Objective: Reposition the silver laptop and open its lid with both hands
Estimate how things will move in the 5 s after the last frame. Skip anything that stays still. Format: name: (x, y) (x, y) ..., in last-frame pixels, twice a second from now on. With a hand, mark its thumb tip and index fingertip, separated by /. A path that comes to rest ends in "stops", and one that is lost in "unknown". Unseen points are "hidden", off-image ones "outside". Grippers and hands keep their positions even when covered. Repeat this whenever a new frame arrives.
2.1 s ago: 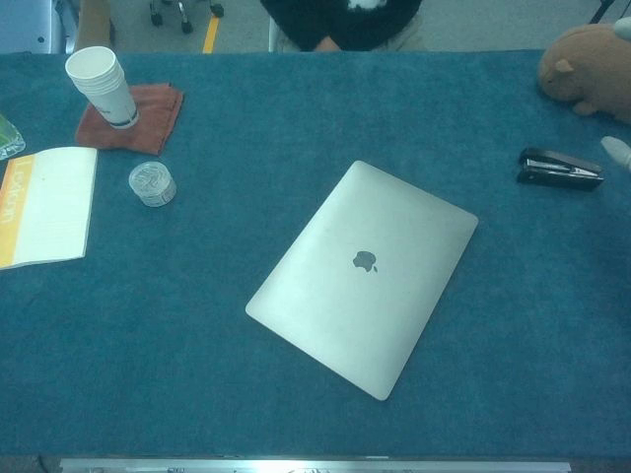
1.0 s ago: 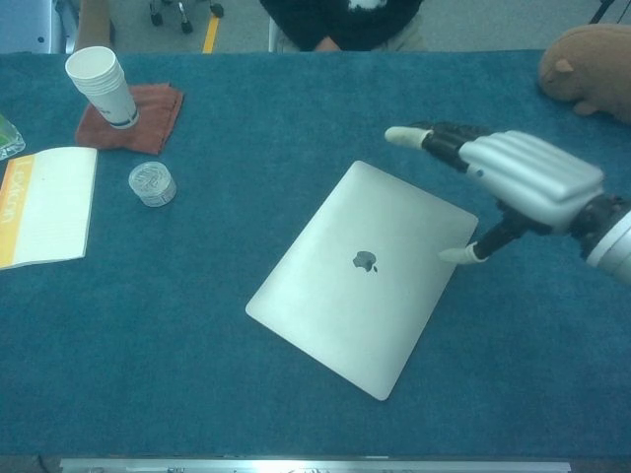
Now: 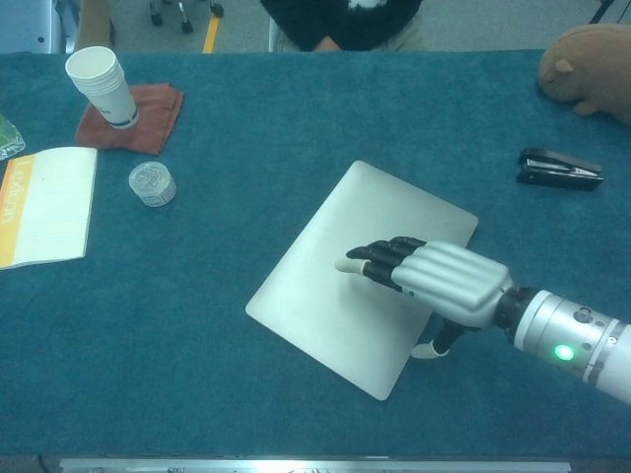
silver laptop: (363, 275) (363, 275) (363, 275) (357, 270) (342, 254) (323, 231) (307, 212) (298, 196) (294, 186) stops
right robot hand: (411, 352)/(336, 264) (425, 347)/(351, 262) (423, 348)/(349, 266) (410, 341)/(338, 258) (379, 325)/(312, 241) (340, 302)/(280, 221) (305, 280)/(249, 199) (280, 259)/(226, 178) (262, 245)/(209, 161) (290, 221)/(244, 138) (347, 188)/(313, 106)

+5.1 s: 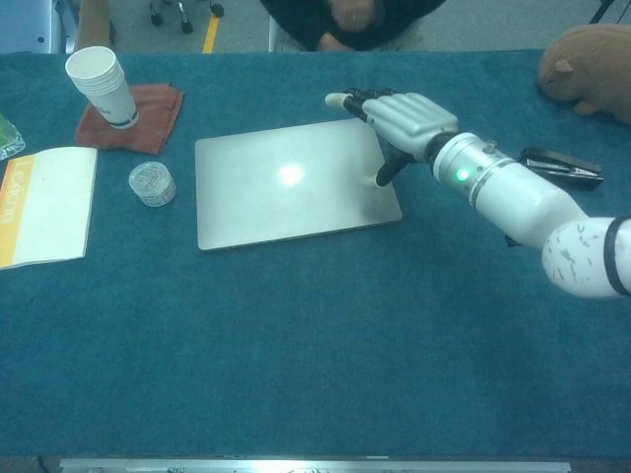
silver laptop: (293, 183) (293, 183) (293, 183) (293, 183) (293, 183) (293, 185) (291, 192) (291, 194) (290, 195) (287, 203) (284, 208)
right robot hand: (359, 181)/(326, 100) (343, 114)/(308, 86) (336, 102)/(303, 88) (335, 109)/(305, 96) (338, 111)/(310, 99) (340, 111)/(312, 99) (341, 116)/(312, 102) (352, 114)/(322, 100) (356, 120)/(327, 106) (361, 132)/(330, 118) (338, 145)/(308, 104)

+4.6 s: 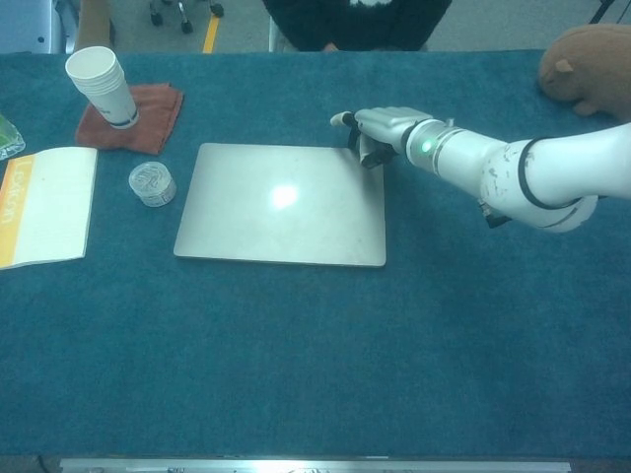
silver laptop: (286, 205) (284, 208) (283, 210) (283, 210) (283, 210) (283, 210) (283, 209) (283, 206) (284, 196) (284, 186) (285, 180)
right robot hand: (362, 135)/(331, 121) (332, 147)/(302, 100) (292, 194)/(251, 114) (268, 254)/(212, 169) (264, 276)/(209, 201) (262, 274)/(211, 204) (257, 269)/(208, 205) (254, 262)/(207, 204) (253, 241)/(204, 185) (252, 217)/(201, 159) (252, 199)/(199, 139)

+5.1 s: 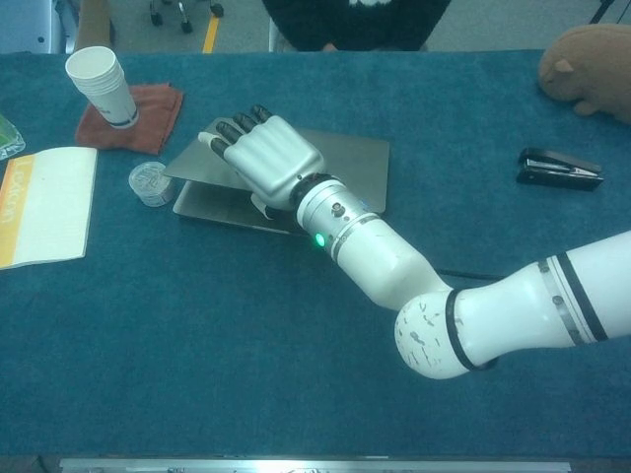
silver laptop: (285, 179) (286, 177) (287, 175) (288, 175) (288, 174) (290, 173) (292, 173) (293, 173) (294, 173) (294, 168) (295, 148)
left robot hand: outside (0, 266)/(25, 197) (40, 278)/(107, 217) (85, 286)/(151, 230) (128, 290)/(193, 240) (156, 287)/(220, 242) (179, 280)/(238, 238) (199, 273)/(253, 233) (201, 269)/(251, 231) stops
right robot hand: (252, 196)/(199, 136) (255, 186)/(203, 125) (258, 175)/(204, 114) (257, 166)/(203, 105) (259, 155)/(206, 96) (268, 146)/(217, 91) (277, 143)/(229, 91) (277, 142)/(228, 89) (275, 140)/(226, 87) (284, 126)/(237, 72) (308, 79)/(266, 22)

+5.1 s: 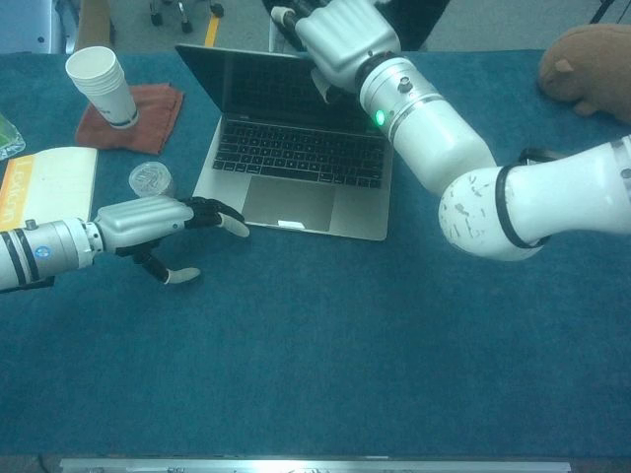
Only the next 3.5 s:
silver laptop: (295, 144) (297, 122) (301, 109) stops
left robot hand: (199, 271)/(247, 235) (199, 271)/(248, 235) (201, 272)/(249, 236) (192, 264)/(242, 227) (133, 225)/(179, 176) (33, 176)/(65, 113) outside outside
right robot hand: (313, 70)/(272, 12) (346, 32)/(307, 0) (387, 6)/(350, 0) (385, 3)/(348, 0) (390, 13)/(351, 0) (488, 57)/(458, 5) (587, 113)/(578, 28) outside

